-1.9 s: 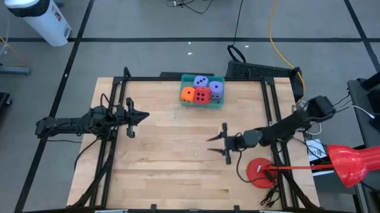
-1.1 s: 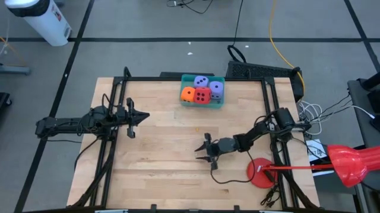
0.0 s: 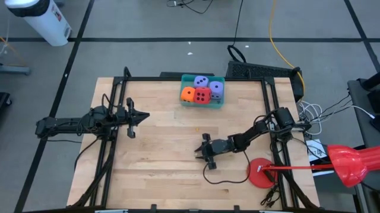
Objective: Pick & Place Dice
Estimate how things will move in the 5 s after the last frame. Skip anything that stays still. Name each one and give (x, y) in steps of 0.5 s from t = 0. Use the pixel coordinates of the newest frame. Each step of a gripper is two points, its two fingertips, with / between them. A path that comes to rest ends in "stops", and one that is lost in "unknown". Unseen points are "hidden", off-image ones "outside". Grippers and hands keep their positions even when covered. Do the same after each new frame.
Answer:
tiny light green die: (196, 154) (194, 153) (202, 141) (226, 120) (240, 115) (238, 114) (229, 106) (219, 101) (217, 100) (215, 100) (214, 99)
robot's right gripper: (195, 157)/(194, 151) (195, 156)/(195, 154) (196, 145)/(195, 143) (229, 119)/(229, 117) (243, 116)/(242, 114) (239, 118)/(239, 116) (227, 107)/(227, 105) (218, 98)/(219, 97) (215, 101)/(218, 96) (213, 105)/(217, 96) (212, 102)/(215, 96)

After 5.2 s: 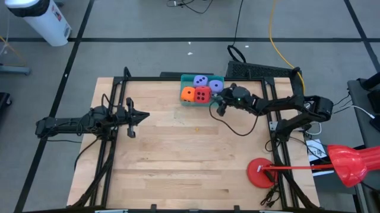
robot's left gripper: (150, 114)/(150, 115) (150, 114)/(150, 115) (152, 109)/(152, 110) (181, 105)/(181, 105) (206, 99)/(206, 100) (209, 95)/(209, 95) (176, 108)/(176, 108) (153, 111)/(153, 112) stops
robot's right gripper: (212, 98)/(215, 93) (212, 100)/(214, 94) (209, 108)/(212, 97) (209, 106)/(212, 95) (209, 106)/(211, 94) (209, 104)/(213, 93) (207, 113)/(207, 103) (208, 108)/(209, 98) (208, 124)/(208, 114) (200, 135)/(200, 125) (195, 133)/(196, 124)

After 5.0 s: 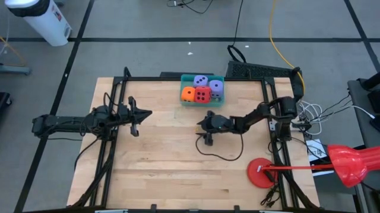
tiny yellow die: (197, 129) (197, 129) (197, 129) (197, 129) (197, 129) (197, 128) (197, 124) (212, 113) (237, 103) (250, 100) (252, 101)
robot's right gripper: (195, 133)/(196, 124) (196, 133)/(197, 125) (196, 132)/(197, 126) (195, 132)/(196, 125) (196, 131)/(196, 126) (196, 129)/(196, 128) (195, 125)/(195, 124) (213, 108)/(213, 106) (241, 100)/(242, 98) (255, 97)/(255, 95) (254, 102)/(254, 99)

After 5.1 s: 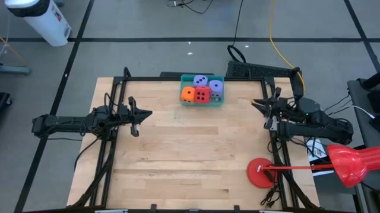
tiny yellow die: (252, 101) (242, 106) (232, 103) (219, 99) (216, 97) hidden hidden hidden hidden hidden hidden
robot's left gripper: (152, 112)/(152, 113) (152, 112)/(152, 113) (152, 111)/(152, 112) (152, 111)/(152, 112) (152, 111)/(152, 112) (152, 111)/(152, 112) (153, 113)/(153, 114) (147, 113)/(147, 113) (148, 116)/(148, 116) (147, 121)/(147, 121) (144, 122)/(144, 122)
robot's right gripper: (253, 102)/(253, 100) (244, 108)/(244, 107) (233, 103)/(234, 102) (219, 98)/(219, 96) (216, 97)/(218, 95) (215, 95)/(221, 87) (233, 94)/(233, 94) (247, 101)/(247, 101) (241, 111)/(241, 111) (239, 116)/(239, 116) (241, 115)/(241, 115)

